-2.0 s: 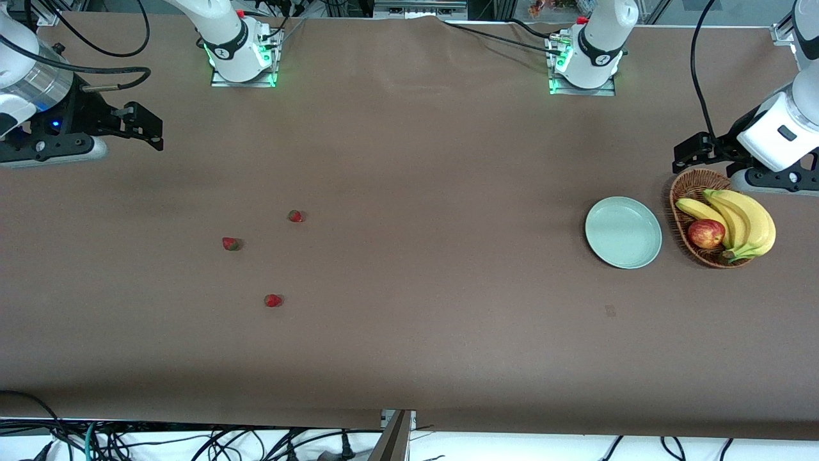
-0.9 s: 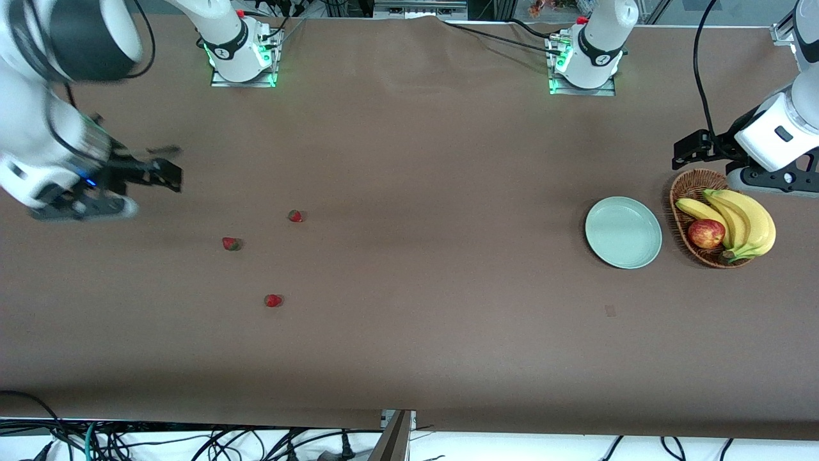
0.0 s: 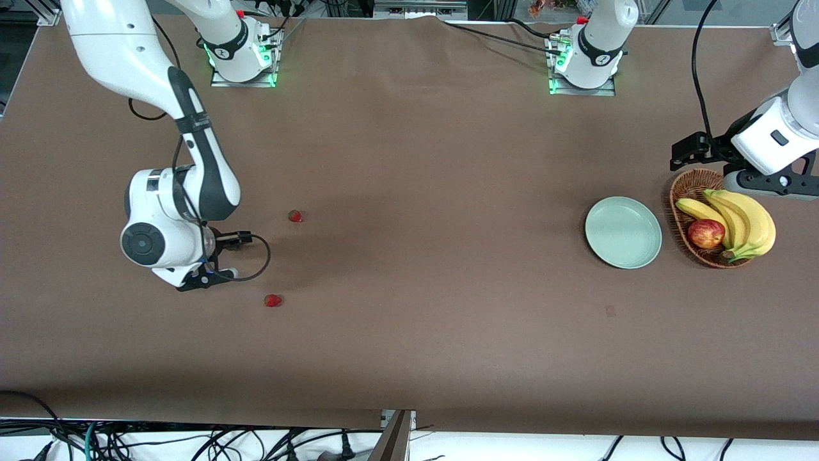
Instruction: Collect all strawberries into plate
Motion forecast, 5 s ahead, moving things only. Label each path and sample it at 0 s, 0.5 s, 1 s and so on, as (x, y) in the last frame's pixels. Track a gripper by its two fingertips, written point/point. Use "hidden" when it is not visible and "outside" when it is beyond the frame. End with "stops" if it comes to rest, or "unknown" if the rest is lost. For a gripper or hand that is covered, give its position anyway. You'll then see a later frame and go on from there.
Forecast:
red strawberry: (230, 243) (230, 243) hidden hidden hidden hidden (506, 220) (532, 211) stops
robot's left gripper: (673, 166)/(721, 171) (668, 165)/(716, 171) (667, 165)/(715, 171) (666, 165)/(714, 171) (667, 166)/(715, 171) (664, 170)/(711, 174) (661, 171)/(707, 174) (621, 181)/(664, 183) (568, 188)/(606, 187) (534, 199)/(566, 195) (518, 210)/(548, 203)
robot's right gripper: (209, 247)/(243, 240) (211, 246)/(237, 240) (226, 244)/(238, 242) (244, 250)/(256, 248) (368, 252)/(380, 253) (472, 222)/(484, 225) (460, 228)/(487, 236) (372, 250)/(407, 255) (284, 256)/(320, 253) (273, 221)/(305, 220) (287, 214)/(309, 214)

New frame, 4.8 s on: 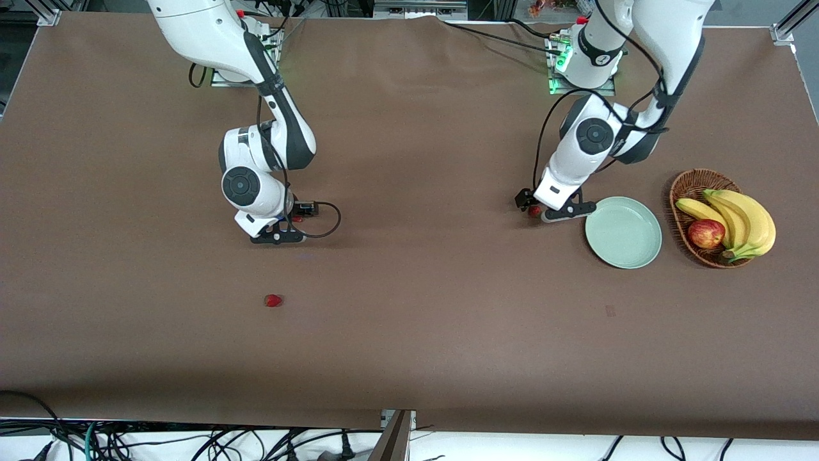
red strawberry: (535, 210) (535, 210) hidden hidden hidden hidden hidden (640, 223) stops
red strawberry: (296, 216) (296, 216) (310, 227) (389, 233) (465, 238) (518, 237) (541, 244) (543, 248) hidden hidden hidden
robot's left gripper: (523, 208)/(553, 203) (520, 213)/(543, 208) (531, 216)/(541, 213) (597, 228)/(609, 226) (641, 222)/(652, 222) (634, 224)/(650, 225) (626, 227)/(661, 228) (557, 229)/(591, 226) (531, 249)/(562, 243) (529, 250)/(554, 245) (536, 250)/(547, 247)
robot's right gripper: (284, 215)/(310, 214) (293, 215)/(304, 214) (302, 224)/(313, 223) (383, 232)/(395, 234) (466, 231)/(476, 235) (462, 229)/(489, 242) (357, 255)/(392, 262) (269, 283)/(305, 279) (252, 293)/(283, 288) (260, 300)/(282, 296) (265, 300)/(279, 298)

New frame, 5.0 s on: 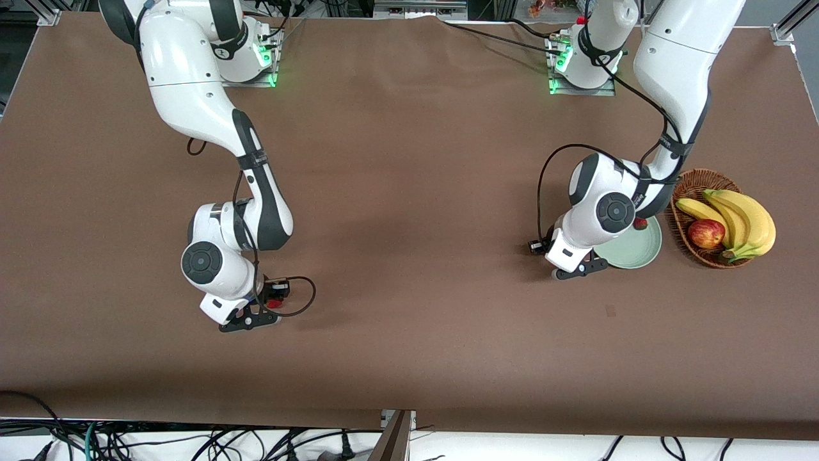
red strawberry: (273, 301) (305, 292) (395, 259) (446, 241) (479, 231) (485, 229) (485, 229) hidden hidden hidden hidden
robot's left gripper: (536, 250)/(547, 247) (591, 244)/(604, 242) (634, 231)/(647, 231) (621, 226)/(635, 227) (622, 232)/(657, 232) (558, 224)/(593, 220) (483, 226)/(516, 217) (473, 239)/(504, 229) (471, 235)/(498, 225) (476, 230)/(486, 226) (526, 230)/(538, 226)
robot's right gripper: (265, 300)/(279, 298) (296, 291)/(310, 290) (389, 257)/(403, 260) (471, 225)/(482, 229) (460, 226)/(487, 240) (359, 245)/(395, 258) (250, 219)/(292, 225) (170, 172)/(214, 174) (134, 163)/(183, 161) (119, 165)/(169, 163) (111, 170)/(163, 169)

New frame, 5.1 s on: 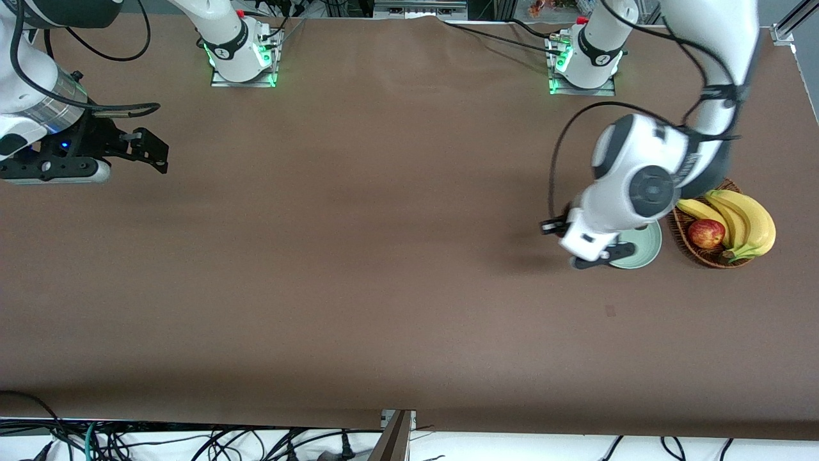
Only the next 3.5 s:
robot's left gripper: (549, 228)/(561, 225) (608, 226)/(620, 225) (598, 228)/(614, 228) (611, 224)/(648, 224) (645, 194)/(688, 196) (664, 178)/(710, 180) (665, 173)/(712, 177) (667, 172)/(714, 176)

